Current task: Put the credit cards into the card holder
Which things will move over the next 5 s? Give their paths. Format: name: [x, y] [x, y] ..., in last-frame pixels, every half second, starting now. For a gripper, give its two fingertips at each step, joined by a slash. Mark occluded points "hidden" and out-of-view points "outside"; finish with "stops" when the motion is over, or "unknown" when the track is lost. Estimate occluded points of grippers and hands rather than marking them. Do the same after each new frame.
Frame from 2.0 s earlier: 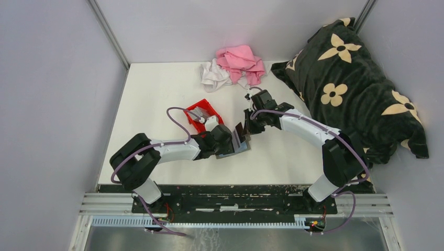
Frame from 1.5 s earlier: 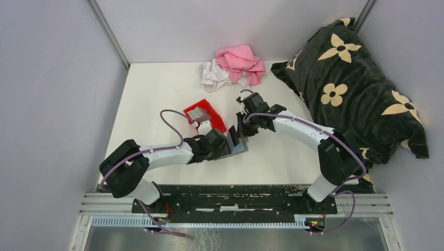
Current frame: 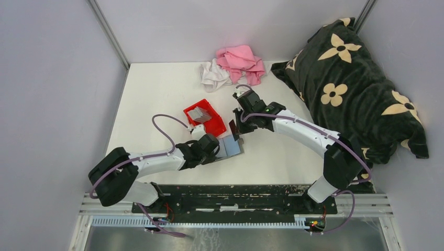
black credit card: [234, 130] [229, 135] [225, 141] [223, 143] [223, 146] stops
robot's left gripper: [212, 157]/[213, 156] [207, 159]/[210, 158] [203, 160]/[207, 158] [199, 160]/[203, 159] [197, 161]/[201, 160] [198, 161]/[201, 160] [199, 160]/[202, 160] [200, 160]/[202, 159] [201, 160]/[203, 159] stops
robot's right gripper: [236, 132]/[236, 132] [232, 133]/[232, 133] [228, 143]/[228, 143] [225, 145]/[225, 145] [226, 149]/[226, 149] stops

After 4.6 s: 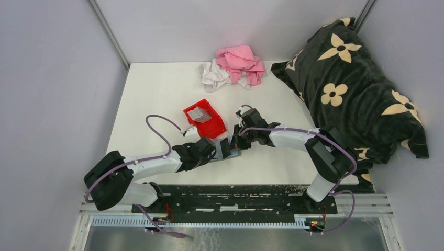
grey and blue card holder: [223, 150] [224, 149] [227, 148] [231, 147] [235, 146] [237, 146] stops
black credit card: [225, 148] [226, 147] [228, 146] [230, 145] [232, 143] [237, 139] [238, 139] [239, 139] [239, 140] stops
robot's left gripper: [202, 159]/[205, 158] [204, 158]/[206, 157] [207, 156]/[209, 156] [212, 155]/[213, 155] [222, 158]/[222, 158] stops
robot's right gripper: [228, 150]/[228, 150] [228, 149]/[228, 149] [231, 147]/[231, 147] [233, 145]/[233, 145] [235, 146]/[235, 146] [241, 141]/[241, 141] [242, 141]/[242, 141] [242, 141]/[242, 141] [242, 141]/[242, 141] [241, 143]/[241, 143] [241, 146]/[241, 146]

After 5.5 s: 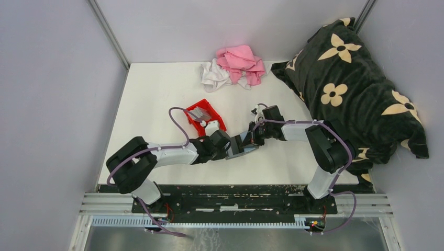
grey and blue card holder: [241, 145] [243, 146] [244, 146] [245, 145] [246, 144] [246, 144] [246, 144] [244, 145] [238, 147] [230, 151] [229, 151]
black credit card: [237, 145] [239, 145] [239, 145] [240, 145] [241, 144] [241, 144] [238, 145] [236, 146] [231, 148] [223, 152] [221, 152]
robot's left gripper: [222, 155]/[222, 155] [223, 154]/[223, 154] [224, 154]/[224, 154] [224, 153]/[224, 153] [225, 153]/[225, 153] [226, 153]/[226, 153] [226, 152]/[226, 152] [226, 152]/[226, 152] [215, 156]/[216, 156] [198, 158]/[208, 156] [186, 130]/[204, 122]
robot's right gripper: [240, 147]/[240, 147] [241, 147]/[245, 148] [240, 141]/[247, 142] [237, 145]/[245, 145] [238, 144]/[246, 143] [237, 144]/[248, 143] [234, 144]/[244, 142] [232, 145]/[243, 143] [231, 139]/[242, 137] [228, 126]/[241, 119] [222, 100]/[240, 89]

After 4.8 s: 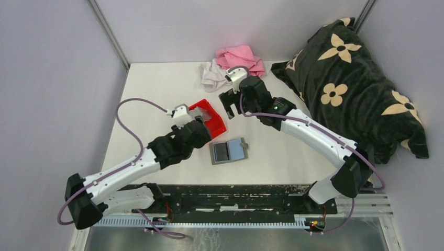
robot's left gripper: [194, 135]/[208, 130] [177, 126]/[194, 117] [167, 130]/[181, 121] [173, 132]/[183, 123] [178, 132]/[188, 123] [181, 132]/[190, 124] stops
robot's right gripper: [225, 107]/[243, 96] [207, 95]/[223, 85] [188, 96]/[198, 89] [191, 112]/[200, 107] [193, 113]/[202, 108] [195, 113]/[203, 111] [195, 114]/[201, 113] [192, 114]/[197, 112] [195, 117]/[200, 116] [195, 115]/[202, 112] [202, 118]/[211, 117]

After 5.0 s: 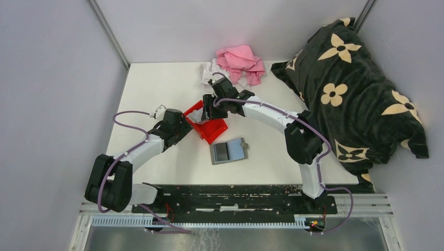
silver card with black stripe: [198, 116] [198, 116] [198, 116] [198, 116] [198, 116] [198, 116] [200, 115] [216, 120] [225, 142] [224, 152] [223, 154]
robot's left gripper: [180, 135]/[190, 126] [179, 135]/[189, 126] [179, 135]/[188, 126] [178, 135]/[188, 126] [179, 136]/[189, 127] [179, 136]/[188, 126] [179, 135]/[188, 125] [183, 123]/[194, 115] [210, 137]/[216, 138] [216, 149]/[222, 151] [219, 151]/[223, 152]
robot's right gripper: [202, 119]/[212, 118] [199, 109]/[208, 111] [199, 113]/[208, 111] [203, 122]/[210, 118] [202, 120]/[208, 115] [205, 117]/[207, 115] [210, 114]/[210, 114] [220, 112]/[220, 112] [235, 145]/[235, 145] [231, 148]/[231, 148] [229, 152]/[229, 152]

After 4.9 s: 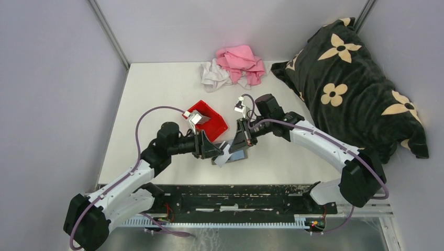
silver card with black stripe: [223, 154] [222, 157] [221, 155] [223, 156] [225, 150] [227, 148] [229, 148] [230, 148] [229, 149] stops
robot's left gripper: [219, 151]/[223, 152] [221, 152]/[221, 152] [218, 150]/[218, 150] [221, 152]/[221, 152] [225, 144]/[225, 144] [224, 144]/[224, 144] [227, 144]/[227, 144] [228, 144]/[228, 144] [229, 145]/[229, 145] [229, 147]/[229, 147] [228, 149]/[228, 149]
robot's right gripper: [229, 151]/[229, 151] [228, 153]/[228, 153] [228, 145]/[232, 145] [237, 144]/[238, 144] [240, 145]/[240, 145] [243, 147]/[243, 147] stops

